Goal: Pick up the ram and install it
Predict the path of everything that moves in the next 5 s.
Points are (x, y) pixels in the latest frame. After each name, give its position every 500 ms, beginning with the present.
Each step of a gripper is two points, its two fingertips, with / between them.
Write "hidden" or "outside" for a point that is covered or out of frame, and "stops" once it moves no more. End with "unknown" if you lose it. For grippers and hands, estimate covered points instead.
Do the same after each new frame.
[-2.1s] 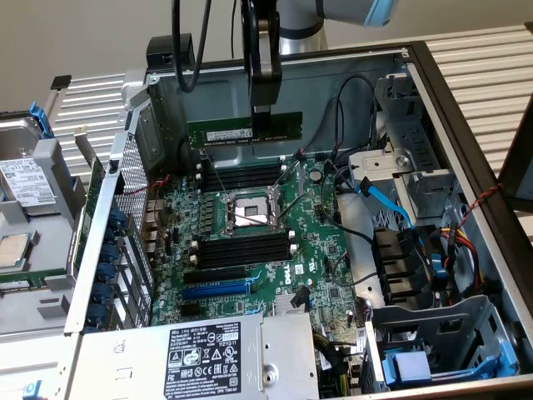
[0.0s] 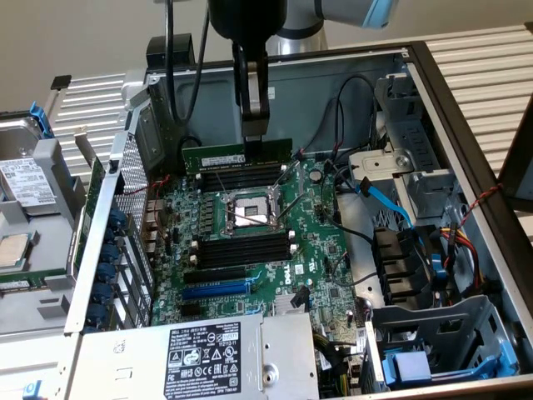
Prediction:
green RAM stick: (238, 156) (238, 156) (239, 156) (240, 159) (241, 165) (240, 169) (240, 172) (239, 175) (238, 179) (238, 183) (238, 187)
black robot gripper: (254, 156)/(254, 152) (254, 156)/(254, 152) (254, 156)/(254, 152) (255, 158)/(255, 154) (256, 164)/(256, 160) (255, 168)/(255, 164) (254, 171)/(254, 167) (253, 175)/(253, 171) (253, 179)/(253, 174) (252, 183)/(252, 178) (253, 187)/(253, 183)

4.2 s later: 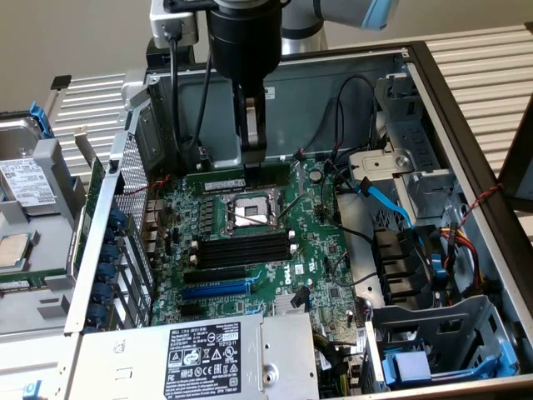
green RAM stick: (238, 180) (238, 184) (238, 188) (238, 193) (238, 197) (239, 204) (240, 210) (241, 214) (241, 219) (241, 225) (241, 230)
black robot gripper: (252, 180)/(252, 176) (253, 184)/(253, 180) (253, 188)/(253, 184) (253, 193)/(253, 188) (253, 197)/(253, 193) (254, 205)/(254, 200) (254, 211)/(254, 206) (255, 214)/(255, 210) (256, 220)/(256, 216) (256, 225)/(256, 221) (256, 230)/(256, 226)

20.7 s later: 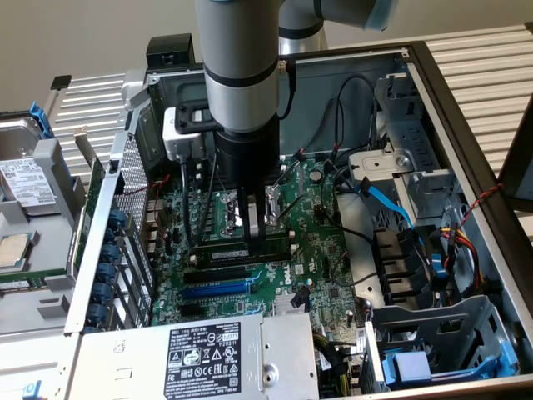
black robot gripper: (256, 252)/(255, 242) (255, 242)/(254, 232) (253, 234)/(252, 224) (252, 229)/(251, 219) (252, 229)/(251, 219) (252, 228)/(251, 221) (251, 227)/(250, 222) (250, 227)/(250, 223) (249, 229)/(249, 226) (248, 232)/(248, 229) (247, 235)/(247, 232)

